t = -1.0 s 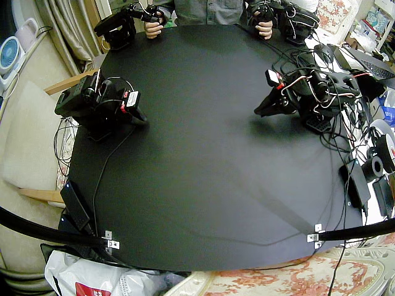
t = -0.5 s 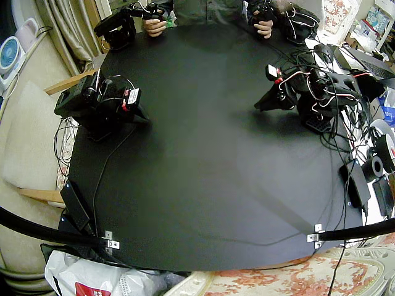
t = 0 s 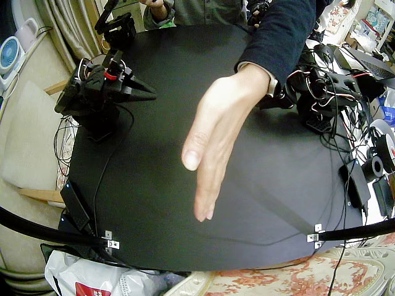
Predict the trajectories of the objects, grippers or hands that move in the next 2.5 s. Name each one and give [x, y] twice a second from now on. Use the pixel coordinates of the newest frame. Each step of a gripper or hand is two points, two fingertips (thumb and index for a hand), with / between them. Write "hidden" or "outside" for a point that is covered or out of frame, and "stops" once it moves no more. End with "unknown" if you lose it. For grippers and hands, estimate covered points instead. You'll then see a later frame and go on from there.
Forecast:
left gripper: [156, 92]/[156, 98] [151, 75]/[151, 82] [147, 59]/[146, 65] [145, 62]/[143, 68] [147, 96]/[144, 100] [148, 116]/[145, 120]
operator's left hand: [160, 2]/[151, 3] outside outside outside outside [160, 14]/[154, 26]
second person's hand: [191, 169]/[201, 221] outside outside outside outside [348, 46]/[362, 58]

